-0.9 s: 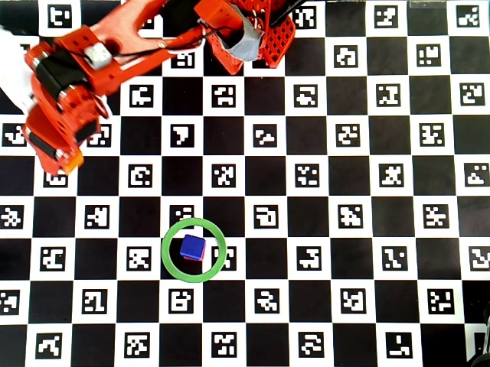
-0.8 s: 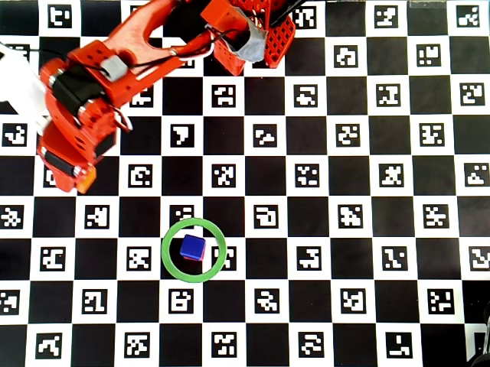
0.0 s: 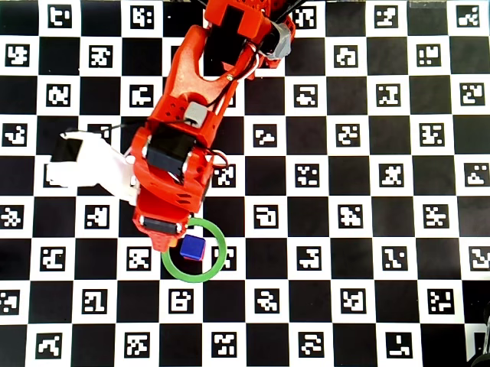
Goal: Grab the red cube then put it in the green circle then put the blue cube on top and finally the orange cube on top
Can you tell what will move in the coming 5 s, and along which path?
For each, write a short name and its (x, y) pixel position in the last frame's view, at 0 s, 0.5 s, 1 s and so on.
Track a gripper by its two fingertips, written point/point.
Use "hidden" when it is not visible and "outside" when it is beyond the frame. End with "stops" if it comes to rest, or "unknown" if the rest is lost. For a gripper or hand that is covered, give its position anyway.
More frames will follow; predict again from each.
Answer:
orange cube: (168, 234) (188, 240) (194, 248) hidden hidden hidden hidden hidden hidden hidden (194, 243)
red robot gripper: (162, 247)/(173, 224) (185, 254)/(192, 229) (191, 262)/(197, 237) (192, 262)/(198, 236) (193, 262)/(198, 236) (194, 262)/(199, 235) (191, 261)/(197, 234) (189, 263)/(195, 233) (187, 275)/(195, 233) (194, 256)/(203, 207) (207, 214)/(215, 166)

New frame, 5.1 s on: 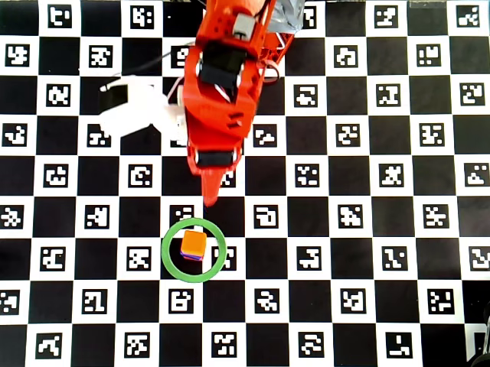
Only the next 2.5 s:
red robot gripper: (210, 206)/(217, 158) (223, 180)/(225, 153) (237, 154)/(232, 148) (244, 145)/(238, 143) (250, 140)/(244, 138) (254, 135)/(249, 134)

